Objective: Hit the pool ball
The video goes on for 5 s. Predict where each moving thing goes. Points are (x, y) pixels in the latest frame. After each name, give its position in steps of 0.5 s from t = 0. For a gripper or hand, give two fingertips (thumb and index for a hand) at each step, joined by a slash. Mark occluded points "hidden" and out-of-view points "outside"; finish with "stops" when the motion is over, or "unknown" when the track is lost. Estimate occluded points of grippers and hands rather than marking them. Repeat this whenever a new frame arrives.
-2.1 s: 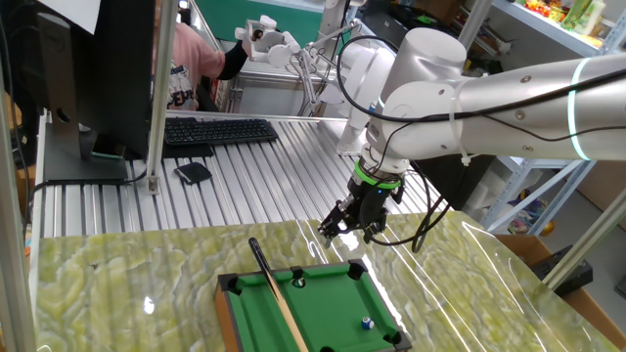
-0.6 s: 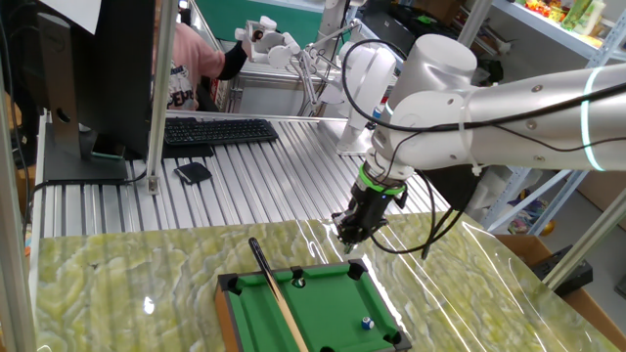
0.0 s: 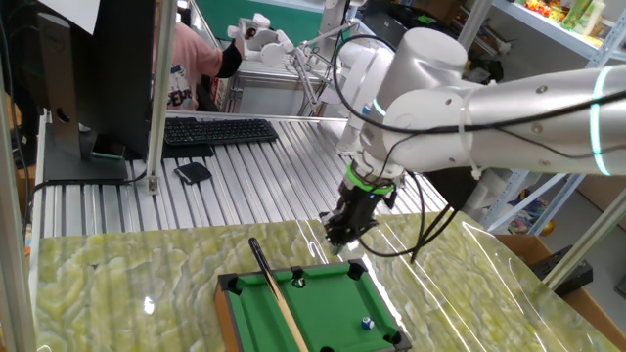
operator's hand: (239, 32)/(246, 40) (233, 32)/(240, 40) (226, 32)/(234, 41) (219, 32)/(227, 41) (216, 31)/(224, 40) stops
gripper: (333, 253)/(333, 253) (321, 257)/(321, 257) (308, 263)/(308, 263) (297, 267)/(297, 267) (291, 262)/(291, 262) (285, 260)/(285, 260) (282, 251)/(284, 251) (276, 248)/(285, 247) (270, 249)/(286, 246) stops

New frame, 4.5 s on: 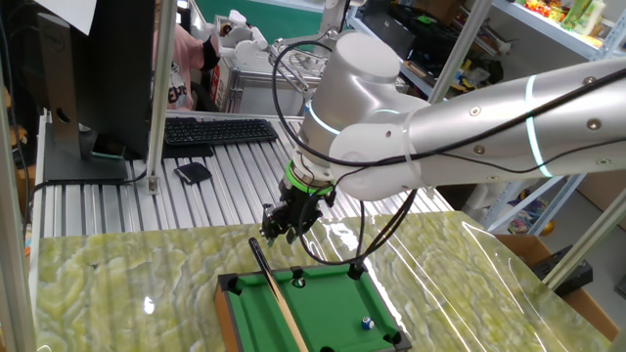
operator's hand: (213, 29)/(221, 38) (212, 31)/(220, 40) (211, 33)/(219, 42) (212, 35)/(220, 44) (213, 37)/(221, 46) (214, 38)/(222, 47) (216, 37)/(224, 46) (223, 33)/(230, 41) (229, 28)/(236, 36) (241, 27)/(247, 34) (247, 27)/(254, 34)

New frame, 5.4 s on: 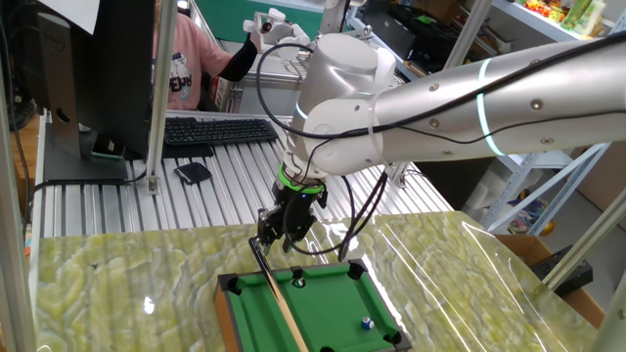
gripper: (265, 254)/(281, 252) (264, 254)/(281, 252) (266, 254)/(279, 253) (265, 253)/(273, 252) (246, 251)/(265, 249) (238, 245)/(263, 241) (245, 247)/(270, 243) (248, 248)/(269, 244) (249, 249)/(265, 246) stops

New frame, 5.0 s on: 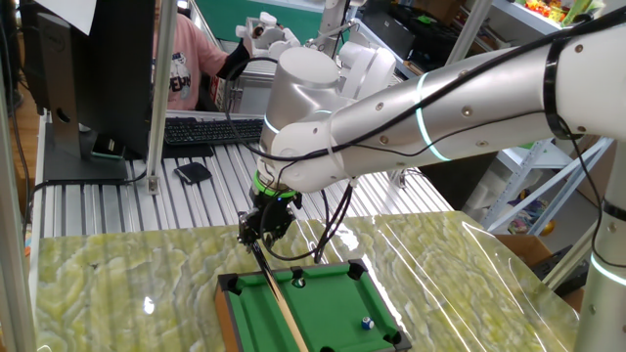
wooden pool cue with black handle: (278, 295) (279, 296) (280, 296) (281, 296) (280, 290) (285, 286) (295, 274) (294, 268) (290, 264) (286, 262) (284, 263)
operator's hand: (246, 32)/(252, 40) (246, 33)/(252, 41) (245, 33)/(252, 41) (245, 30)/(251, 38) (244, 25)/(250, 33) (245, 23)/(252, 30) (248, 18)/(255, 25) (248, 16)/(256, 21) (246, 14)/(256, 15) stops
gripper: (248, 252)/(264, 248) (247, 254)/(263, 250) (252, 254)/(259, 252) (252, 249)/(258, 248) (248, 238)/(255, 237) (252, 230)/(258, 229) (259, 218)/(265, 216) (261, 209)/(267, 208) (255, 202)/(261, 201) (247, 205)/(253, 204) (248, 206)/(254, 205)

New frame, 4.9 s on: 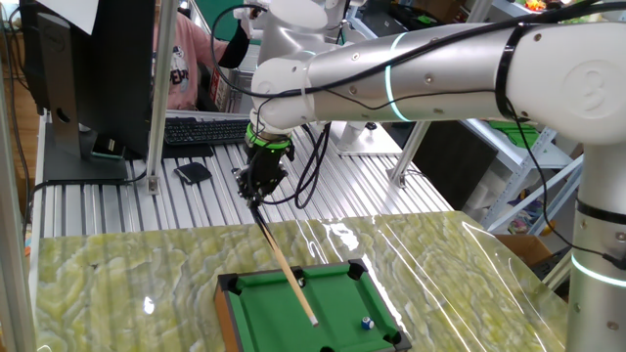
operator's hand: (244, 14)/(254, 13) (243, 14)/(254, 13) (243, 14)/(254, 14) (243, 15)/(253, 15) (239, 22)/(248, 25) (234, 31)/(242, 38) stops

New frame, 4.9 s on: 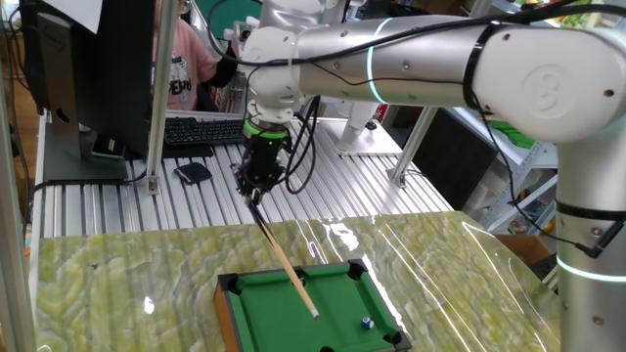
wooden pool cue with black handle: (283, 258) (288, 255) (296, 245) (294, 241) (292, 242) (294, 240) (285, 247) (273, 257) stops
operator's hand: (234, 35)/(242, 42) (235, 32)/(242, 39) (237, 27)/(245, 34) (234, 22)/(242, 29) (233, 21)/(241, 28) (235, 19)/(243, 25) stops
gripper: (246, 205)/(252, 204) (251, 200)/(257, 199) (254, 190)/(260, 189) (252, 185)/(258, 184) (248, 184)/(254, 183) (252, 178)/(258, 177) (259, 176)/(265, 175) stops

